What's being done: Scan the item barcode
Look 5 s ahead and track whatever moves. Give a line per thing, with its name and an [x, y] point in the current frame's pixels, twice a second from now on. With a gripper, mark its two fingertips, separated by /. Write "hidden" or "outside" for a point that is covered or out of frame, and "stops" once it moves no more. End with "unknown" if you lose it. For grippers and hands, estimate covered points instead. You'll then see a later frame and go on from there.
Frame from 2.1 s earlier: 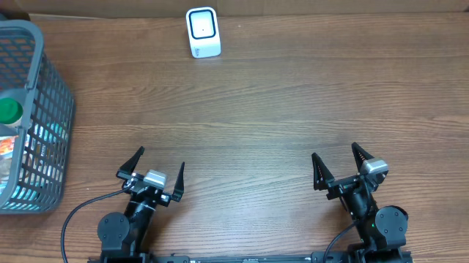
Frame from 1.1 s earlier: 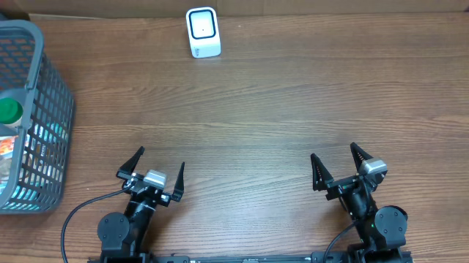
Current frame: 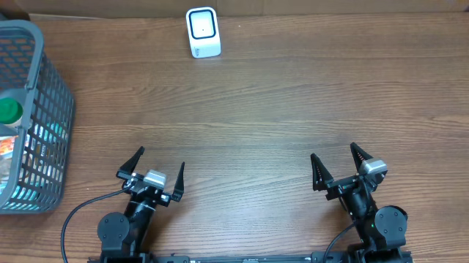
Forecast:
robot's left gripper: [143, 149]/[182, 162] [143, 149]/[182, 162] [143, 149]/[182, 162] [143, 149]/[182, 162] [143, 149]/[182, 162] [143, 149]/[182, 162] [143, 149]/[182, 162] [143, 149]/[182, 162] [143, 149]/[182, 162] [143, 150]/[181, 161] [135, 128]/[176, 139]

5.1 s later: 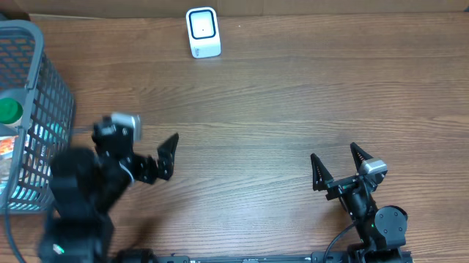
robot's left gripper: [133, 122]/[175, 132] [132, 86]/[173, 89] [89, 66]/[123, 51] outside/[2, 67] outside outside outside outside/[3, 130] [5, 161]/[20, 137] [16, 154]/[20, 148] [7, 147]/[9, 144]

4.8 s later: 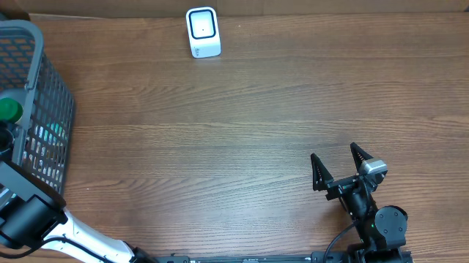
orange tissue packet: hidden hidden [83, 44] [215, 75] [277, 108] [280, 115] stops
robot's left gripper: [17, 154]/[19, 151] outside [93, 52]/[97, 51] [241, 78]/[244, 78] [274, 110]/[283, 108] [259, 114]/[281, 109] [165, 62]/[195, 54] outside/[22, 68] outside/[6, 106] [21, 137]/[26, 128] [35, 139]/[43, 126]

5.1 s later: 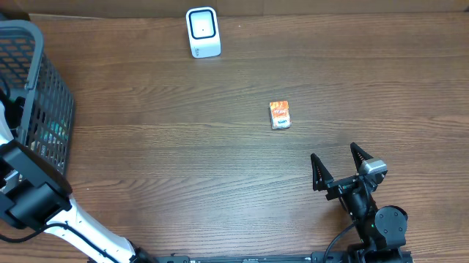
robot's left gripper: [36, 139]/[45, 124] [38, 143]/[48, 128] [43, 137]/[43, 137] [31, 130]/[31, 130] [10, 128]/[19, 114] [34, 142]/[44, 126] [36, 139]/[45, 125] [43, 131]/[49, 122] [42, 130]/[49, 121] [46, 127]/[46, 126] [21, 106]/[22, 106]

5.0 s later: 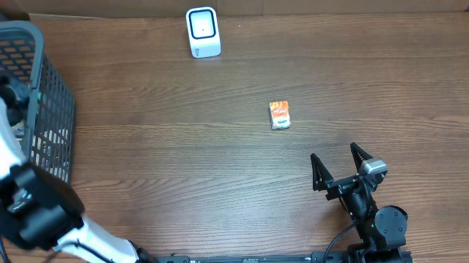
teal tissue packet: hidden hidden hidden [215, 91] [233, 99] [252, 107] [254, 113] stops
robot's left gripper: [16, 102]/[17, 102] outside [142, 66]/[142, 66] [226, 101]/[226, 101] [240, 101]/[240, 101] [246, 104]/[246, 104] [248, 112]/[253, 111] [240, 113]/[255, 110] [207, 74]/[229, 68] [123, 66]/[150, 55] outside/[17, 75]

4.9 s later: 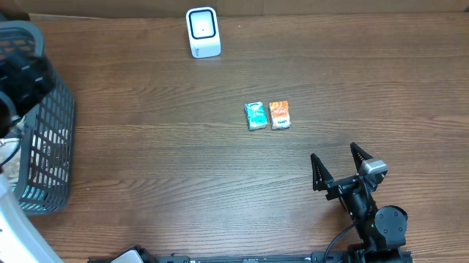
jar with green lid: [12, 118] [12, 118] [12, 118] [12, 118] [12, 118] [12, 118] [12, 118] [12, 118] [13, 118] [14, 119] [7, 101]
robot's left gripper: [11, 92]/[39, 64] outside outside outside outside/[0, 100] outside/[23, 102] outside/[23, 109] outside/[30, 112] outside/[22, 108] [3, 123]/[23, 109] outside

